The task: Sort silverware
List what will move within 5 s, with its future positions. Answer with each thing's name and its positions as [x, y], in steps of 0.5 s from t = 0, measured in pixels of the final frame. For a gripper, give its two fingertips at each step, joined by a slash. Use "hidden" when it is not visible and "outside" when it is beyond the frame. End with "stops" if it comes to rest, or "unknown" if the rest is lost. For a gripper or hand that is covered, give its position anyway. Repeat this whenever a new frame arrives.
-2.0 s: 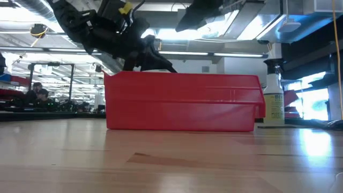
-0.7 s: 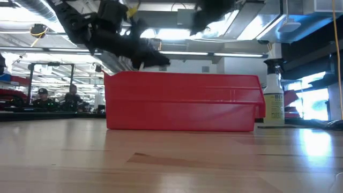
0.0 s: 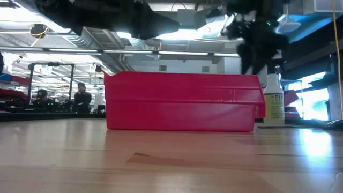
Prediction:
silver table knife: [286, 127] [286, 127] [286, 127] [287, 127] [288, 128] [288, 128] [288, 128] [287, 128] [284, 127] [281, 127] [279, 127]
left gripper: [179, 27]/[176, 25] [176, 39]/[177, 35] stops
right gripper: [243, 75]/[254, 75] [269, 110]/[281, 113] [278, 120]/[290, 123] [284, 127]/[294, 128] [286, 128]/[291, 128] [286, 128]/[291, 128] [285, 128]/[291, 128] [283, 126]/[288, 127] [277, 124]/[282, 124] [272, 121]/[275, 121] [265, 123]/[269, 124]

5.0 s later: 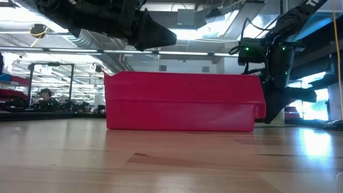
silver table knife: [279, 127] [278, 127] [322, 130] [326, 132] [331, 133] [331, 133] [331, 133] [334, 138] [337, 142] [337, 142] [333, 143]
left gripper: [176, 41]/[177, 37] [176, 41]/[177, 37] [176, 41]/[177, 37] outside outside outside [153, 4]/[145, 0] [161, 14]/[153, 1] [180, 28]/[176, 10] [230, 58]/[240, 44] [229, 56]/[239, 42]
right gripper: [265, 123]/[269, 124] [272, 127]/[276, 127] [312, 131]/[317, 132] outside outside outside outside outside outside outside outside

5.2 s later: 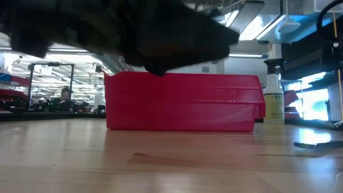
silver table knife: [331, 144] [335, 148] [335, 148] [333, 148] [334, 148] [334, 148] [330, 149] [316, 146] stops
left gripper: [228, 52]/[238, 38] [190, 86]/[193, 83] [200, 49]/[206, 17] [183, 79]/[185, 54] [186, 89]/[191, 69] [181, 102]/[187, 89] [181, 104]/[188, 91] [193, 93]/[203, 80] [238, 63]/[262, 42] [281, 78]/[328, 56] [307, 84]/[341, 73]
right gripper: outside [332, 134]/[339, 136] outside outside outside outside [334, 160]/[341, 163] outside outside outside outside

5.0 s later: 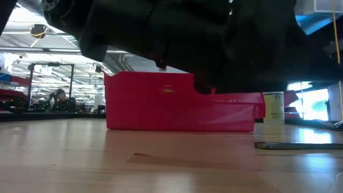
left gripper: [307, 84]/[341, 73] [308, 109]/[320, 108] [297, 135]/[306, 135] [299, 138]/[312, 140] [301, 141]/[318, 145] [303, 144]/[322, 149] [302, 144]/[319, 148] [301, 144]/[312, 147] [300, 144]/[307, 145] stops

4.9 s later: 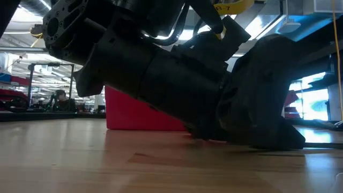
silver table knife: [313, 145] [313, 145] [313, 145] [313, 145] [313, 145] [313, 145] [313, 145] [317, 144] [316, 142] [313, 94] [282, 59]
left gripper: [300, 144]/[304, 144] [300, 144]/[304, 145] [299, 144]/[303, 145] [298, 144]/[302, 145] [298, 144]/[302, 145] [298, 144]/[302, 145] [299, 144]/[302, 145] [304, 143]/[309, 144] [302, 138]/[306, 139] [297, 89]/[302, 90] [250, 50]/[254, 51]

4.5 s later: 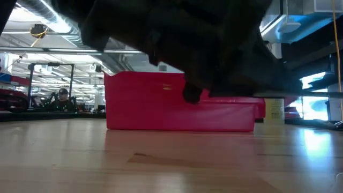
silver table knife: [313, 94] [282, 59] [251, 23] [208, 38] [195, 43] [167, 63] hidden hidden hidden hidden hidden
left gripper: [297, 89]/[302, 90] [250, 50]/[254, 51] [202, 12]/[207, 13] [173, 23]/[177, 22] [158, 30]/[162, 28] [145, 55]/[148, 53] outside outside outside outside outside

